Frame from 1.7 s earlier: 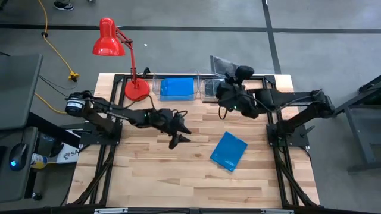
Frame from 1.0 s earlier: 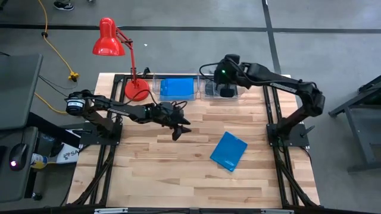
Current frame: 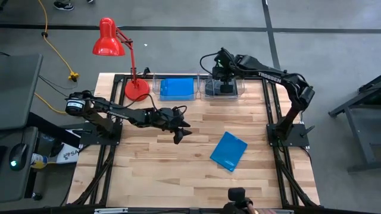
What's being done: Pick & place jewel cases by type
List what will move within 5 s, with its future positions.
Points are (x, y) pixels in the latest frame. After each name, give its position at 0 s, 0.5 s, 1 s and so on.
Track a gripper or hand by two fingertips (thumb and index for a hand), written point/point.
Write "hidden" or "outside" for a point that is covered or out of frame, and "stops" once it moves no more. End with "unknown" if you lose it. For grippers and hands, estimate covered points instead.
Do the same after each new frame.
human hand: (248, 210)/(249, 203) (249, 209)/(248, 201) (250, 207)/(248, 199) (250, 204)/(247, 195) (250, 203)/(247, 194) (250, 204)/(246, 196) (250, 204)/(246, 196) outside outside outside outside
robot's left gripper: (190, 127)/(192, 133) (190, 127)/(192, 133) (190, 127)/(192, 133) (190, 127)/(192, 133) (189, 127)/(191, 133) (189, 127)/(191, 134) (189, 129)/(190, 136) (189, 130)/(190, 136) (189, 130)/(190, 136) (189, 131)/(190, 138) (189, 135)/(189, 142)
robot's right gripper: (221, 76)/(221, 76) (219, 74)/(219, 74) (219, 75)/(219, 74) (221, 79)/(221, 78) (222, 78)/(222, 77) (221, 81)/(221, 79) (220, 88)/(221, 81) (221, 93)/(222, 86) (223, 91)/(225, 84) (226, 89)/(230, 84) (235, 102)/(238, 97)

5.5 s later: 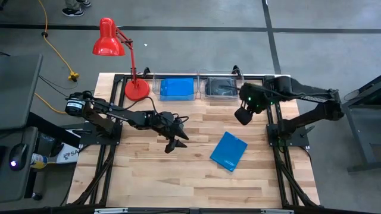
robot's left gripper: (188, 140)/(187, 147) (189, 148)/(187, 155) (195, 152)/(196, 158) (201, 158)/(203, 164) (204, 159)/(209, 164) (203, 164)/(208, 167) (209, 167)/(214, 171) (212, 169)/(217, 173) (212, 165)/(217, 169) (211, 164)/(216, 168) (210, 161)/(215, 165)
robot's right gripper: (239, 116)/(246, 110) (239, 125)/(246, 117) (251, 135)/(258, 128) (249, 147)/(255, 142) (247, 148)/(253, 144) (244, 143)/(250, 139) (241, 140)/(247, 136) (241, 140)/(247, 137) (238, 144)/(244, 140) (236, 149)/(243, 145) (235, 153)/(241, 150)

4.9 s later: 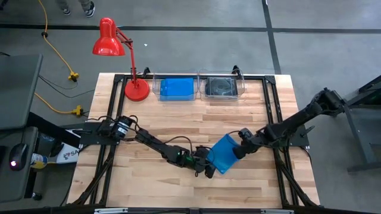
blue jewel case: (224, 153) (225, 155) (225, 156) (225, 157) (225, 157) (225, 156) (226, 156) (226, 156) (225, 156) (219, 150) (210, 133)
robot's left gripper: (210, 161)/(215, 166) (210, 160)/(215, 165) (210, 160)/(215, 165) (210, 161)/(215, 166) (209, 161)/(213, 166) (209, 161)/(214, 166) (210, 161)/(214, 166) (209, 161)/(214, 166) (203, 153)/(208, 159) (175, 129)/(181, 136) (153, 115)/(158, 124)
robot's right gripper: (235, 153)/(241, 150) (236, 157)/(241, 153) (236, 161)/(242, 157) (237, 164)/(242, 160) (237, 162)/(241, 158) (237, 161)/(239, 158) (234, 157)/(237, 154) (232, 155)/(235, 153) (232, 154)/(232, 153) (228, 151)/(228, 151) (220, 134)/(220, 133)

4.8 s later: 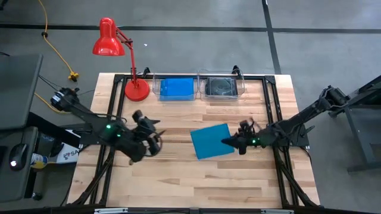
blue jewel case: (212, 141) (208, 121) (207, 109) (206, 99) (199, 87) (183, 72) (167, 58) (173, 70) (176, 76) (177, 80) (180, 83)
robot's left gripper: (161, 121)/(166, 130) (145, 107)/(150, 116) (144, 101)/(150, 109) (144, 99)/(151, 107) (136, 92)/(142, 100) (135, 92)/(140, 101) (135, 94)/(140, 103) (134, 96)/(139, 105) stops
robot's right gripper: (221, 142)/(221, 141) (218, 124)/(218, 124) (216, 113)/(217, 112) (221, 103)/(221, 102) (206, 87)/(206, 87) (177, 67)/(177, 67) (175, 57)/(175, 57) (177, 67)/(177, 67) (180, 71)/(180, 71) (180, 74)/(180, 74) (182, 78)/(182, 78)

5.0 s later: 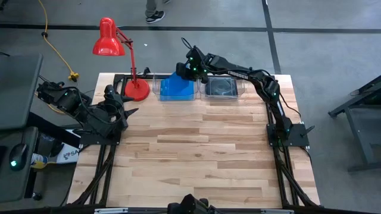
robot's left gripper: (134, 98)/(138, 108) (134, 98)/(138, 108) (134, 99)/(138, 108) (134, 98)/(138, 107) (134, 99)/(138, 107) (134, 98)/(138, 107) (134, 99)/(138, 107) (133, 98)/(137, 107) (128, 92)/(132, 101) (118, 86)/(122, 94) (137, 109)/(138, 116)
robot's right gripper: (182, 78)/(182, 78) (180, 80)/(180, 80) (177, 81)/(179, 82) (174, 83)/(180, 84) (175, 80)/(181, 81) (183, 83)/(190, 84) (186, 76)/(193, 77) (194, 65)/(201, 64) (212, 62)/(218, 57) (238, 70)/(242, 62) (265, 71)/(265, 71)

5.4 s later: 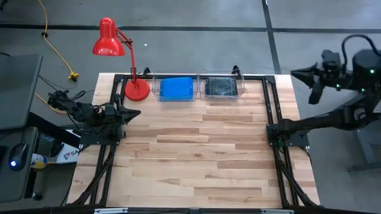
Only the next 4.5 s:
robot's left gripper: (141, 112)/(141, 112) (155, 115)/(155, 115) (154, 96)/(154, 96) (147, 110)/(147, 110) (150, 119)/(150, 119) (151, 122)/(151, 122) (149, 119)/(149, 119) stops
robot's right gripper: (285, 72)/(285, 72) (278, 90)/(278, 90) (264, 101)/(264, 101) (251, 104)/(251, 104) (249, 107)/(249, 107) (245, 109)/(245, 109) (242, 114)/(242, 114) (239, 116)/(239, 116) stops

